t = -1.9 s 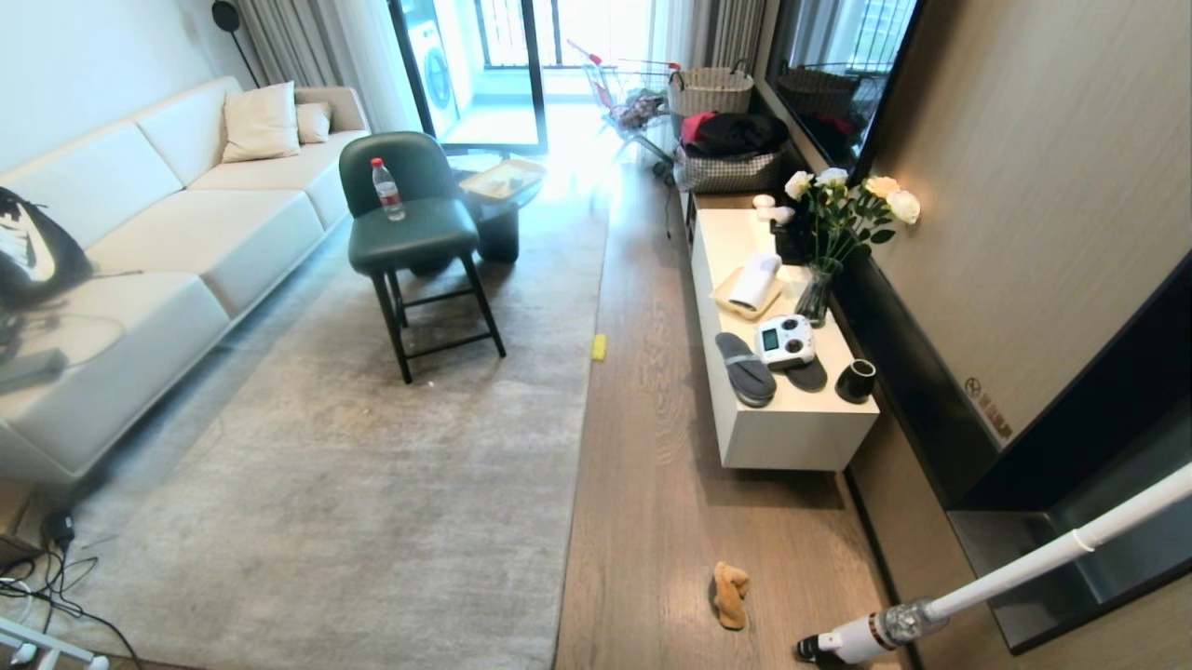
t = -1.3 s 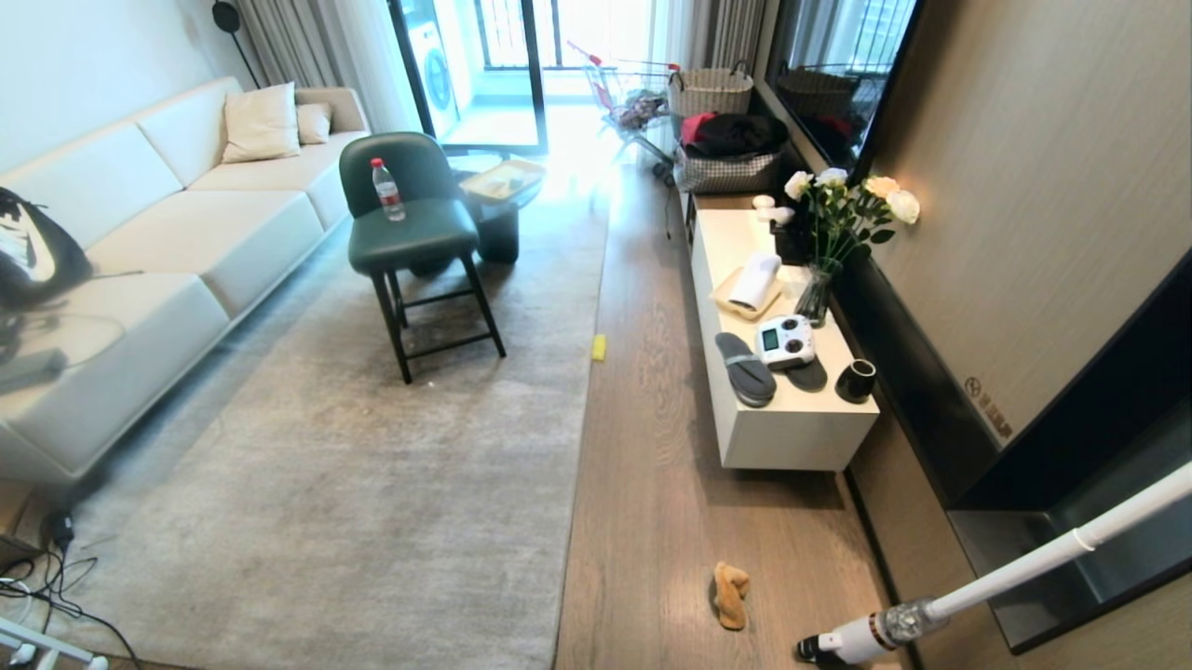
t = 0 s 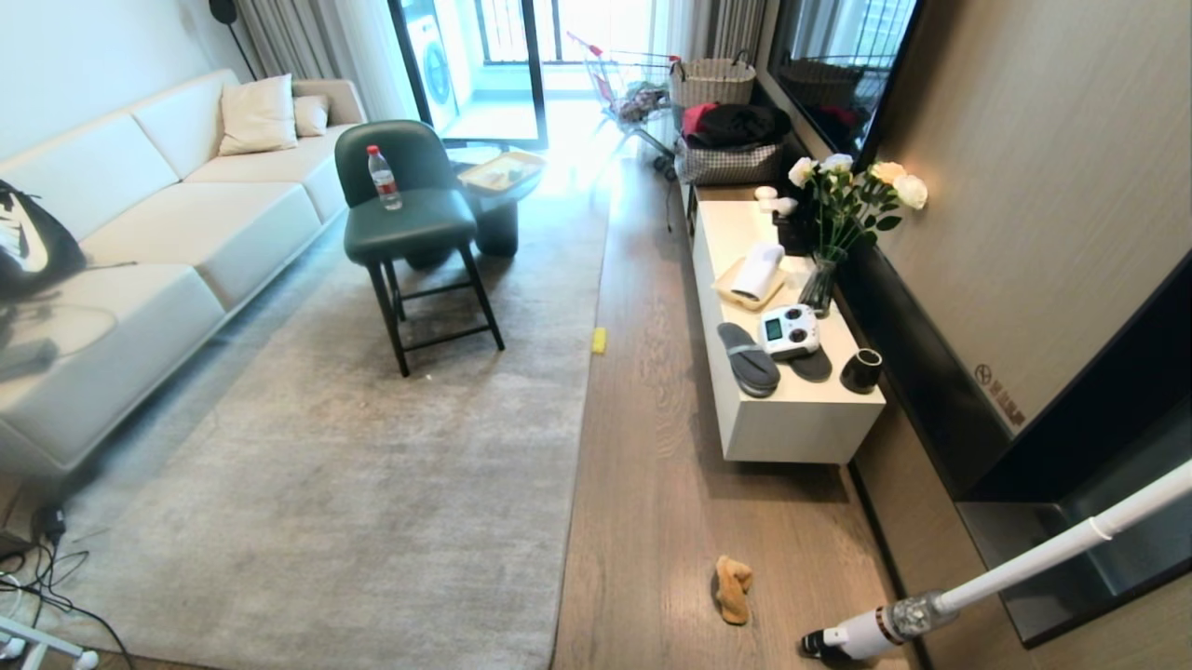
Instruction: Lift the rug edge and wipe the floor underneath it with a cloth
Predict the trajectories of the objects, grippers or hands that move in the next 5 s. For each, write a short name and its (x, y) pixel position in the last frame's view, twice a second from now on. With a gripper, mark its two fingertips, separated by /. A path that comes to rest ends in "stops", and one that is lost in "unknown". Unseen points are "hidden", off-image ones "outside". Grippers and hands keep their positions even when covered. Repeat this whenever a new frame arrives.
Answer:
light gray rug: (361, 439) (358, 435) (356, 432) (350, 426) (343, 419) (334, 409) (327, 399) (322, 393) stops

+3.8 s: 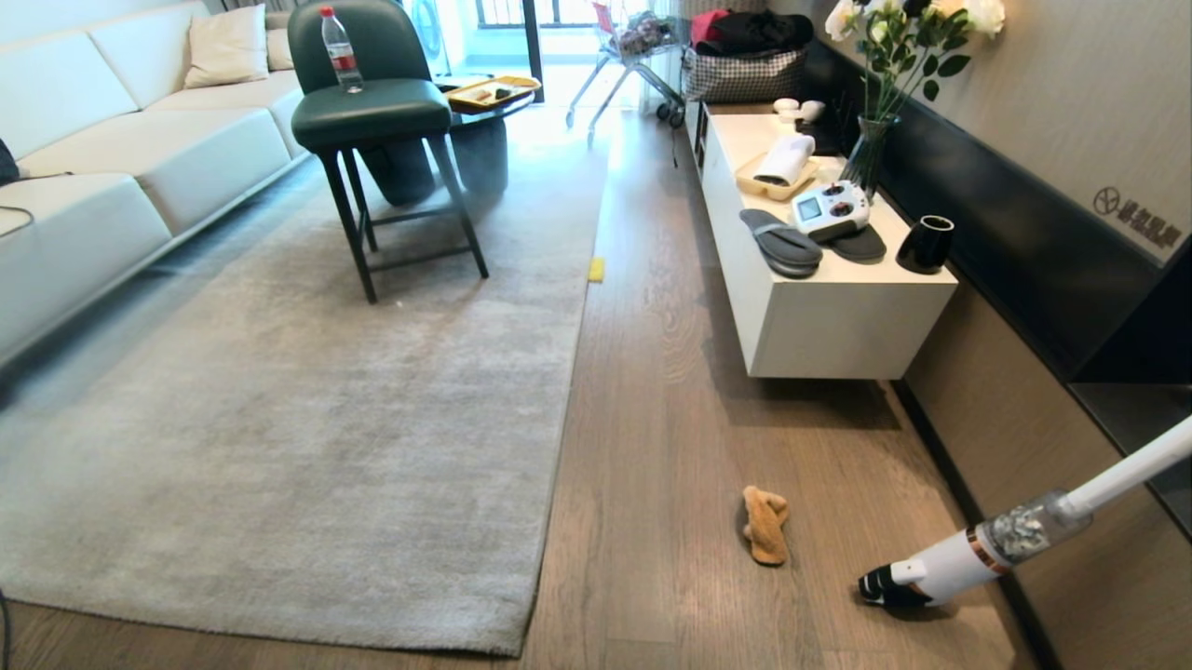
light gray rug: (320, 391) (319, 389) (317, 386) (317, 385) (317, 385) (311, 354) (305, 321) (297, 289) (283, 266) (271, 250) (264, 241)

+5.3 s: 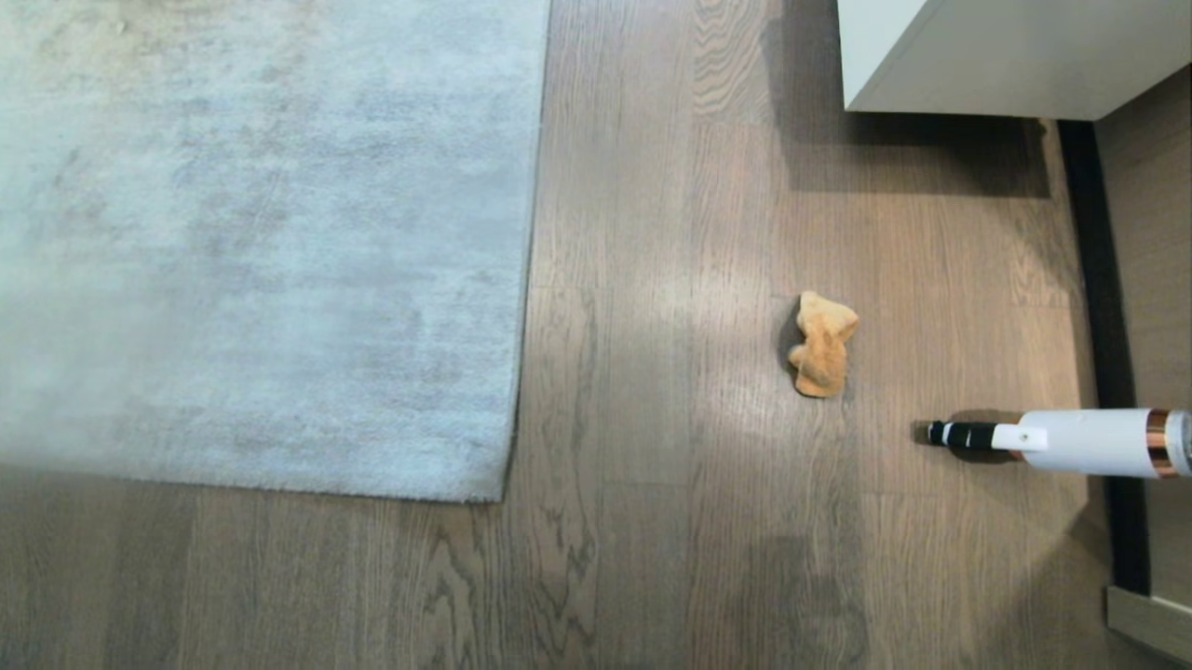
light gray rug: (261, 236) (255, 231) (250, 225) (244, 220) (237, 217) stops

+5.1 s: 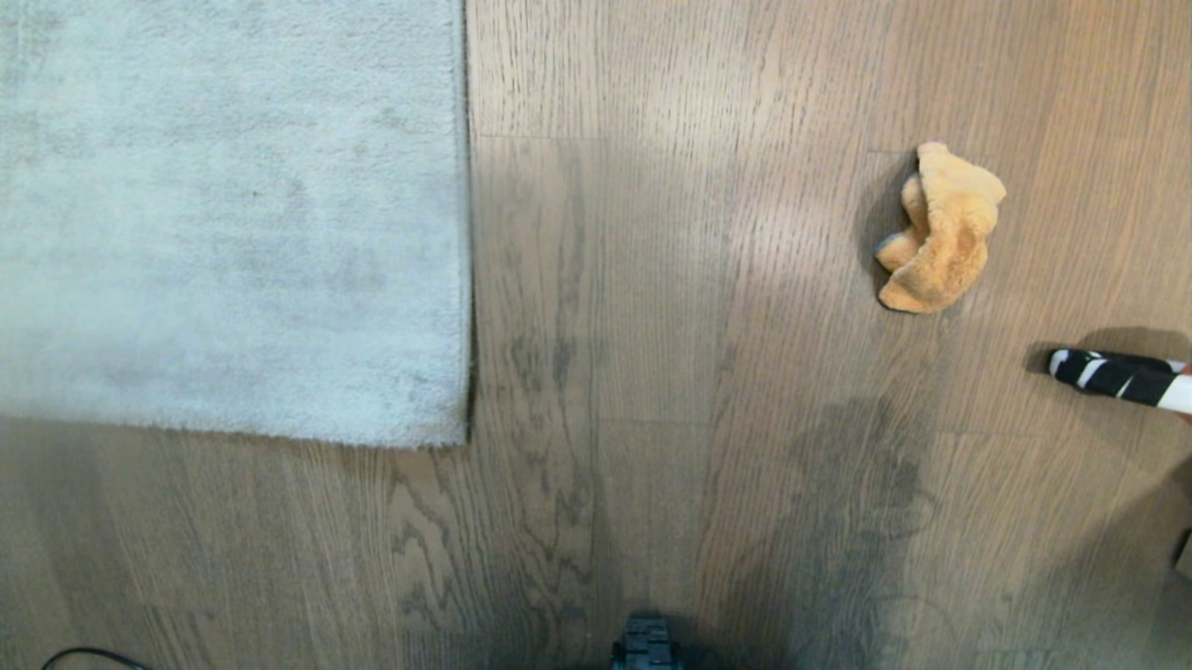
robot's left gripper: outside outside outside outside outside (207, 664)/(209, 665) (297, 611)/(300, 612) (346, 522)/(348, 523) (362, 445)/(365, 445) (397, 431)/(400, 431) (425, 416)/(429, 415)

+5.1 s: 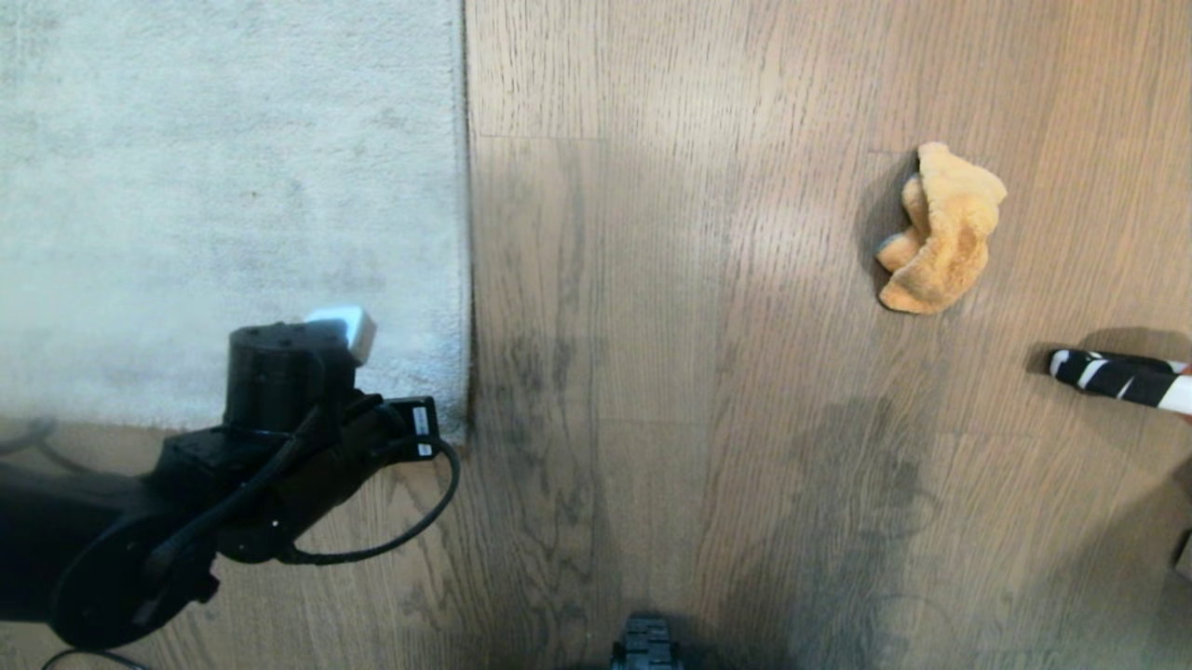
robot's left gripper: (425, 417)/(436, 416) (430, 437)/(490, 432) (427, 463)/(506, 460) (405, 467)/(492, 470) (386, 463)/(476, 474) (377, 440)/(466, 456) (384, 426)/(470, 444) (396, 418)/(483, 433) (403, 436)/(492, 447) (396, 442)/(485, 454) (389, 448)/(477, 462)

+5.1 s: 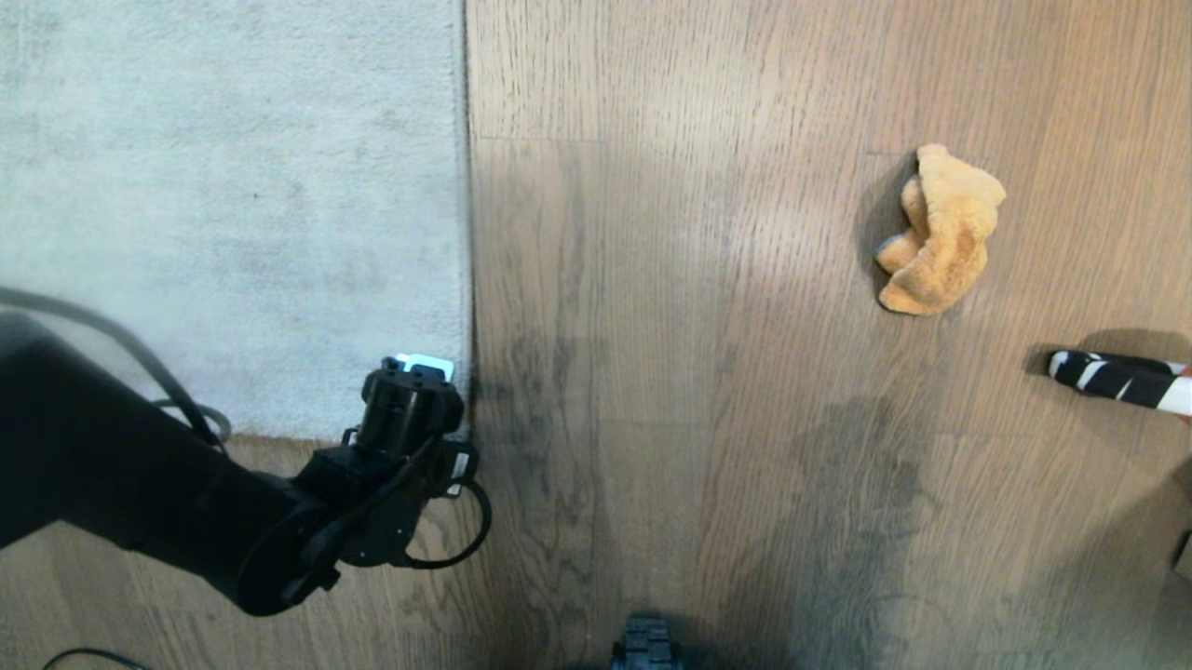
robot's left gripper: (389, 447)/(477, 460) (390, 428)/(476, 442) (382, 429)/(467, 445) (366, 428)/(451, 448) (353, 429)/(441, 447) (346, 429)/(437, 443) (346, 428)/(437, 442) (361, 429)/(422, 438) (365, 426)/(415, 434) (356, 412)/(404, 418) (313, 412)/(366, 417)

